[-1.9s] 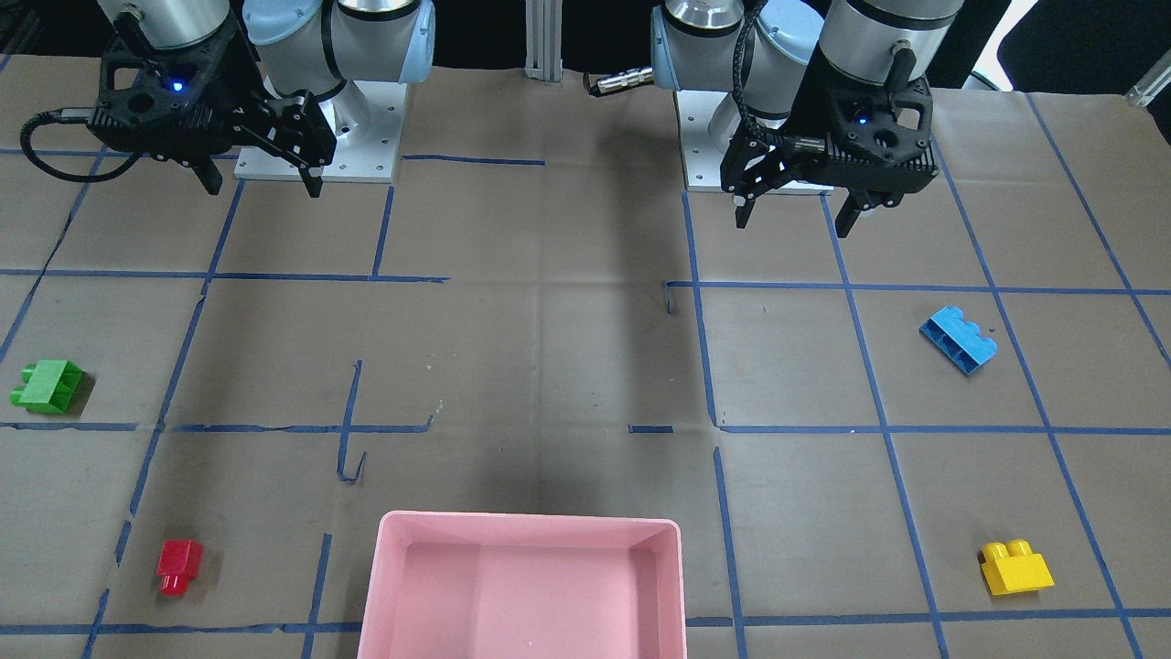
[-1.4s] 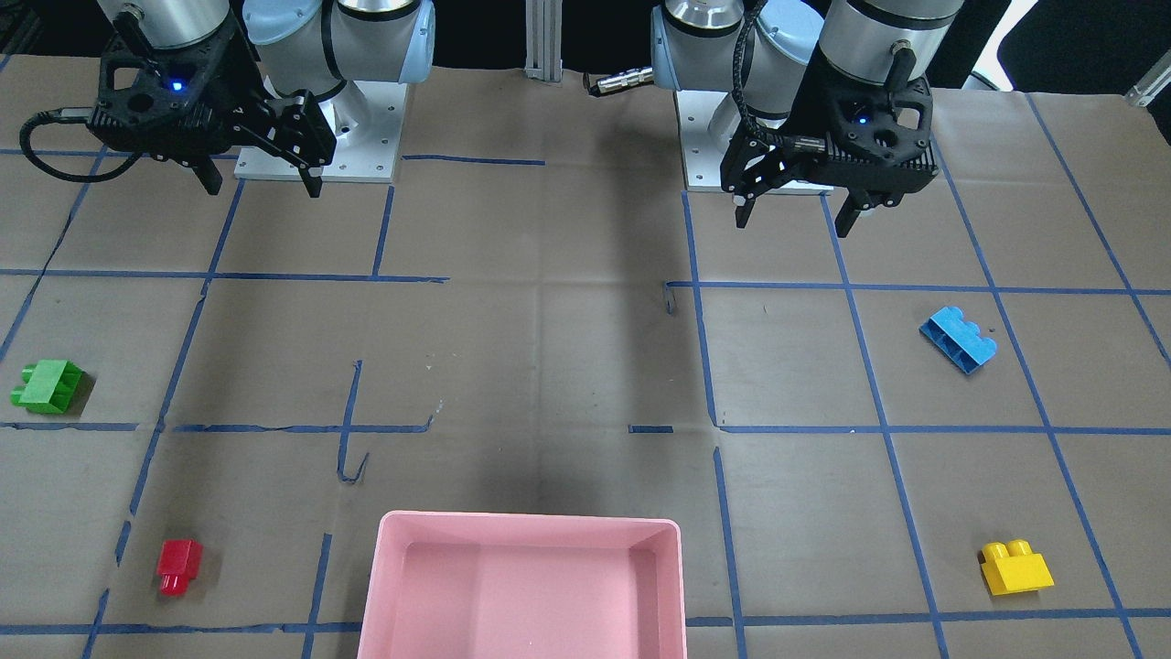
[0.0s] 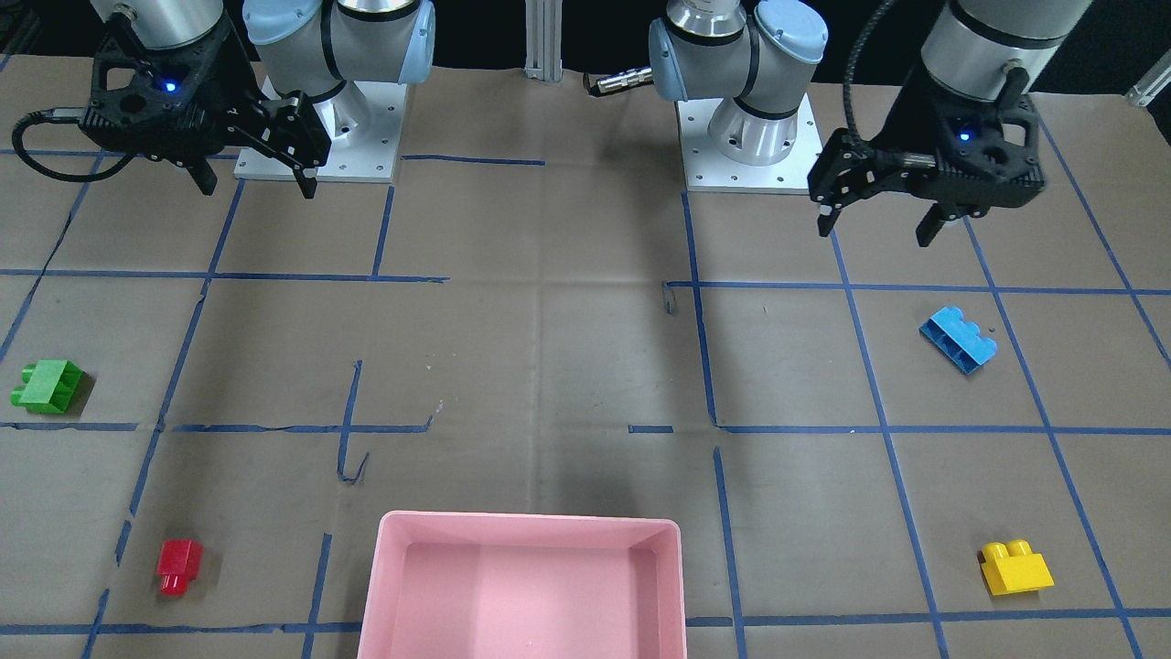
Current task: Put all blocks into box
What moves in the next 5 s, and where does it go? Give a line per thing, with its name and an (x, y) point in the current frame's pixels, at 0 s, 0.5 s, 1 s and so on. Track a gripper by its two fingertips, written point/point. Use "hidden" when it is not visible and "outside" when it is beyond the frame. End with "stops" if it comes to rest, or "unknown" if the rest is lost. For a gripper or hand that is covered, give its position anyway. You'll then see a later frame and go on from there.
robot's left gripper: (913, 243)/(824, 234) (1042, 236)/(958, 237) (1141, 196)/(1080, 215) (1112, 175)/(1070, 205) (1061, 199)/(1025, 229) (1025, 245)/(989, 274) (1014, 283)/(981, 311) (1004, 308)/(972, 336) (1001, 338)/(968, 366) (982, 340)/(950, 366) (988, 335)/(957, 359)
robot's right gripper: (309, 195)/(217, 191) (232, 198)/(133, 190) (81, 176)/outside outside outside outside (62, 386)/(4, 379) (68, 365)/(5, 358) (61, 358)/outside (59, 377)/outside (72, 381)/(5, 377)

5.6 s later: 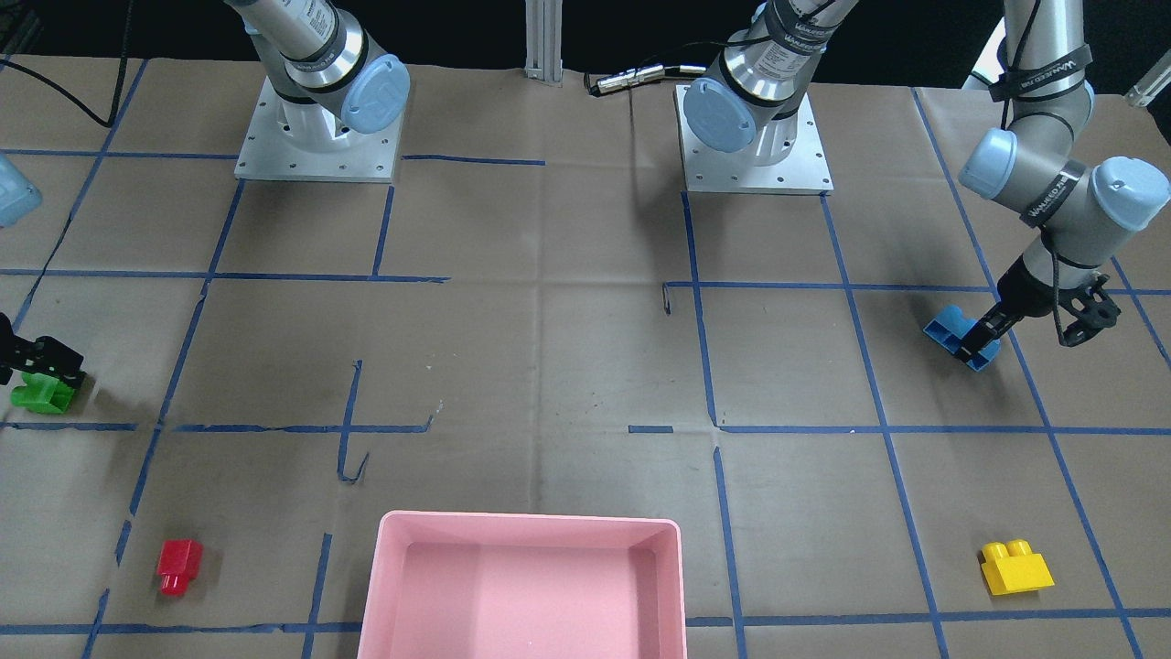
blue block: (962, 339) (975, 335) (988, 332) (1016, 332) (1084, 342) (935, 422) (747, 495) (687, 542) (645, 587) (603, 632) (597, 634)
green block: (48, 388) (47, 389) (46, 389) (43, 390) (34, 388) hidden hidden hidden hidden (152, 430) (255, 477)
robot's left gripper: (985, 337)/(959, 357) (980, 338)/(958, 356) (994, 336)/(971, 353) (1079, 335)/(1050, 351) (1107, 374)/(1063, 386) (992, 448)/(933, 452) (773, 520)/(707, 516) (658, 592)/(600, 584) (637, 621)/(580, 612) (659, 637)/(566, 629) (804, 606)/(699, 601)
robot's right gripper: (81, 381)/(15, 377) (77, 383)/(17, 379) (75, 386)/(16, 382) (72, 387)/(23, 383) (47, 380)/outside outside outside (23, 342)/outside (165, 369)/(97, 375) (184, 412)/(112, 420) (303, 488)/(231, 496)

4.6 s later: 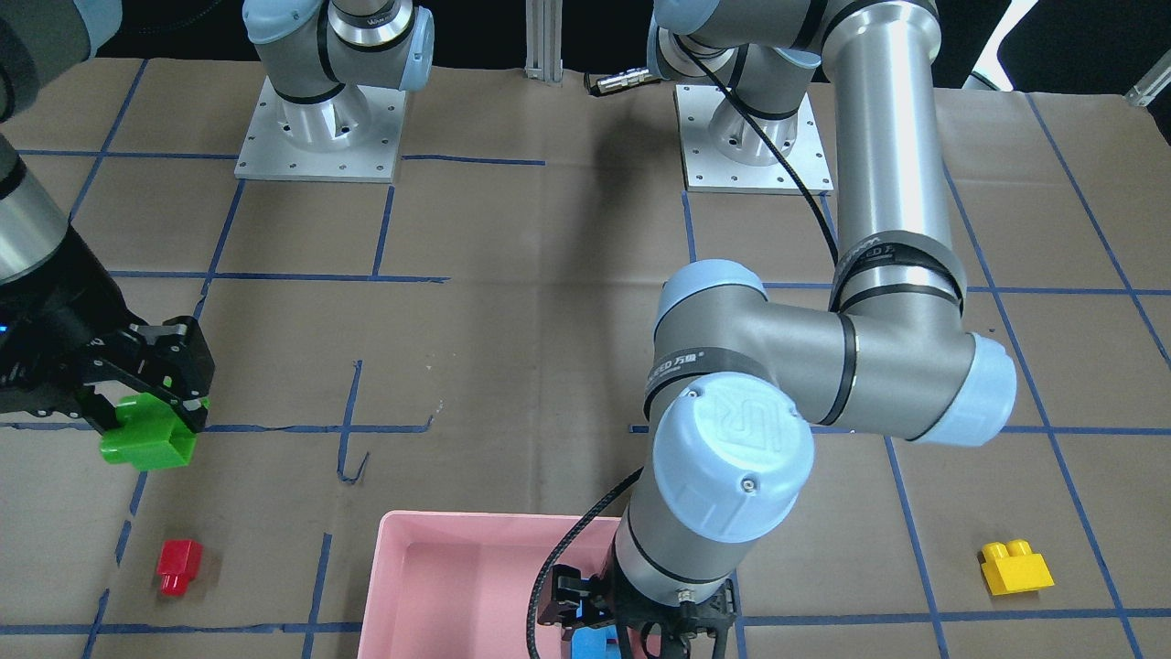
green block: (152, 430) (275, 487) (397, 543) (520, 599) (509, 605) (498, 607) stops
robot's left gripper: (667, 634)/(572, 627) (850, 600)/(745, 596) (1107, 574)/(1010, 582) outside/(1078, 546) outside/(1095, 503) outside/(1130, 473) (1087, 548)/(1060, 470) (1043, 585)/(1016, 511) (1046, 602)/(1017, 528) (1032, 605)/(1005, 532) (1012, 596)/(987, 525)
robot's right gripper: (198, 422)/(125, 431) (325, 508)/(252, 516) (489, 601)/(421, 603) (555, 588)/(495, 590) (566, 590)/(481, 592) (535, 571)/(440, 574) (358, 431)/(252, 429) (245, 405)/(137, 403) (166, 464)/(64, 465) (174, 494)/(83, 500) (187, 538)/(99, 549)

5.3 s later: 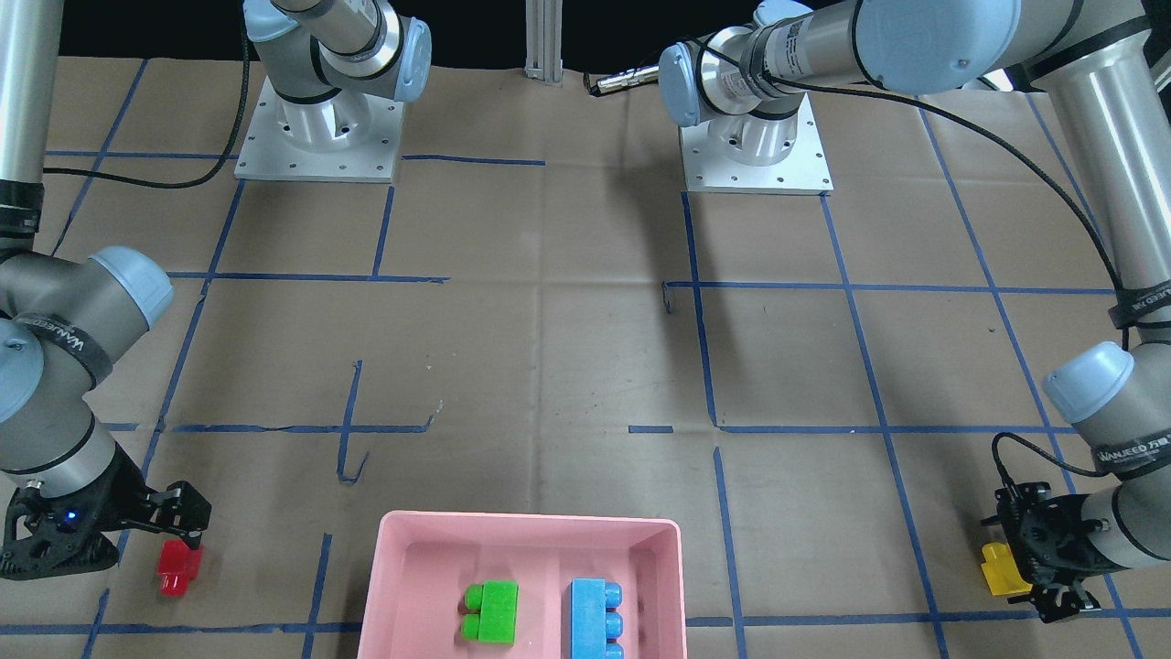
yellow block: (1015, 567) (1015, 565) (1014, 562) (1027, 559) (1072, 553) (965, 573) (831, 598) (686, 626) (622, 642) (629, 648) (635, 654)
red block: (179, 566) (179, 566) (179, 566) (179, 566) (179, 566) (161, 568) (141, 539) (122, 486) (153, 468) (226, 480) (300, 492)
robot's left gripper: (1011, 595)/(986, 524) (1016, 592)/(990, 522) (1013, 583)/(993, 531) (1022, 584)/(1004, 538) (1076, 582)/(1046, 531) (1005, 592)/(969, 534) (811, 628)/(779, 563) outside/(623, 600) outside/(605, 612) outside/(618, 578) (839, 600)/(777, 502)
robot's right gripper: (194, 542)/(110, 552) (206, 545)/(126, 555) (202, 553)/(125, 558) (206, 555)/(130, 559) (211, 552)/(144, 556) (190, 555)/(161, 557) (154, 540)/(121, 542) (130, 473)/(93, 475) (173, 444)/(136, 446) (202, 442)/(166, 443) (313, 470)/(277, 470)

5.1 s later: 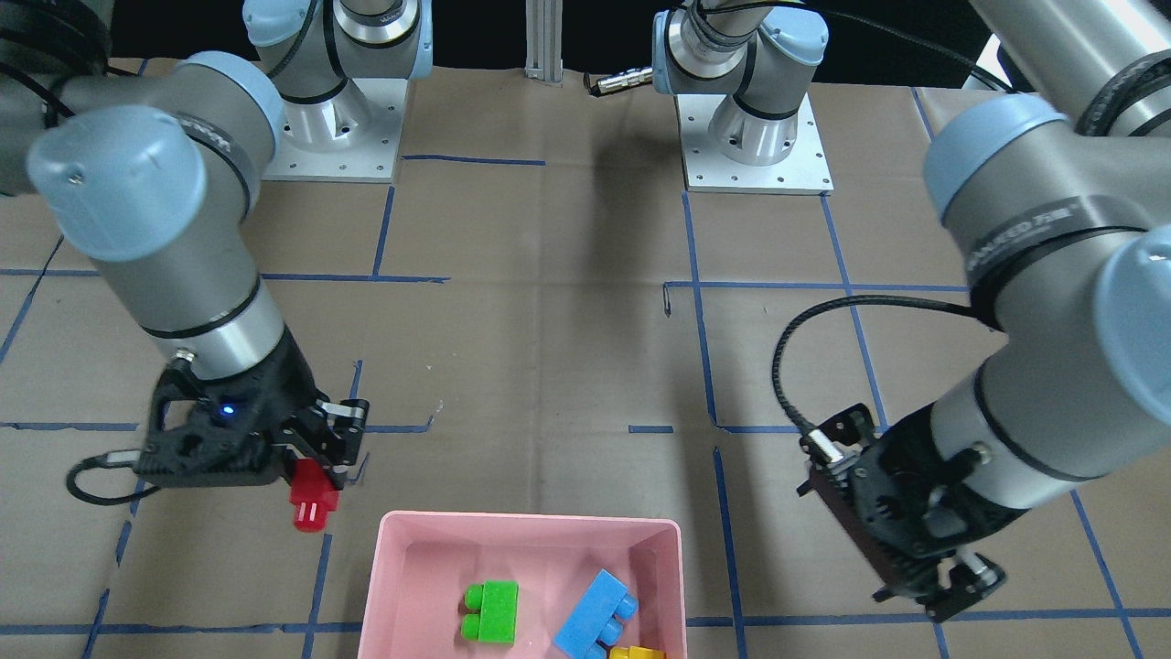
red block: (313, 494) (489, 584) (535, 620) (545, 626) (535, 614) stops
robot's left gripper: (876, 583)/(807, 490) (943, 495)/(854, 439) (931, 409)/(843, 403) (901, 339)/(821, 354) (866, 306)/(784, 322) (849, 300)/(766, 312) (846, 281)/(763, 292) (849, 277)/(765, 288) stops
robot's right gripper: (345, 482)/(310, 483) (502, 558)/(468, 559) (571, 610)/(536, 612) (599, 602)/(508, 607) (581, 578)/(488, 584) (495, 489)/(394, 502) (385, 369)/(279, 381) (374, 242)/(276, 248) (369, 205)/(277, 209) (347, 194)/(256, 195) (347, 193)/(256, 193)

